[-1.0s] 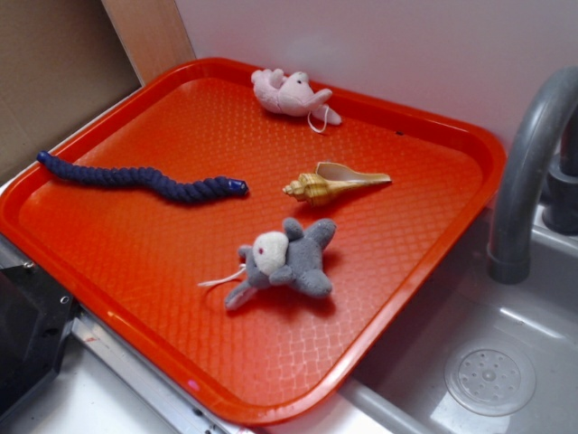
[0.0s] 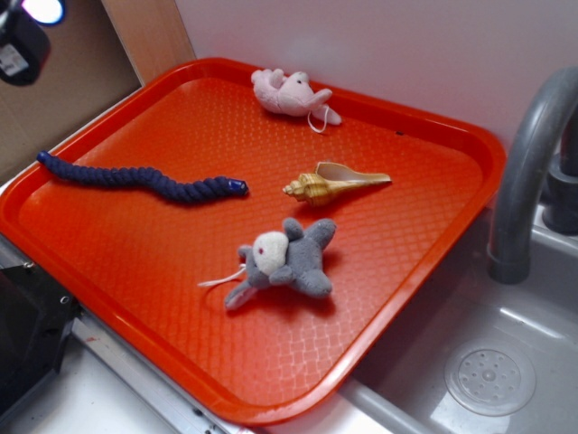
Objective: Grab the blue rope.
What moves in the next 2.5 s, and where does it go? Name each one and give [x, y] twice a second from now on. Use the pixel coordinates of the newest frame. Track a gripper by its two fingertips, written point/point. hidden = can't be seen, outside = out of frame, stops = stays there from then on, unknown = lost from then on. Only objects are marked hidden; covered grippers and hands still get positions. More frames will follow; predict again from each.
robot's right gripper: [68, 5]/[56, 48] [131, 34]/[103, 86] [172, 88]/[144, 140] [188, 142]/[162, 190] [202, 169]/[182, 208] [200, 185]/[189, 206]

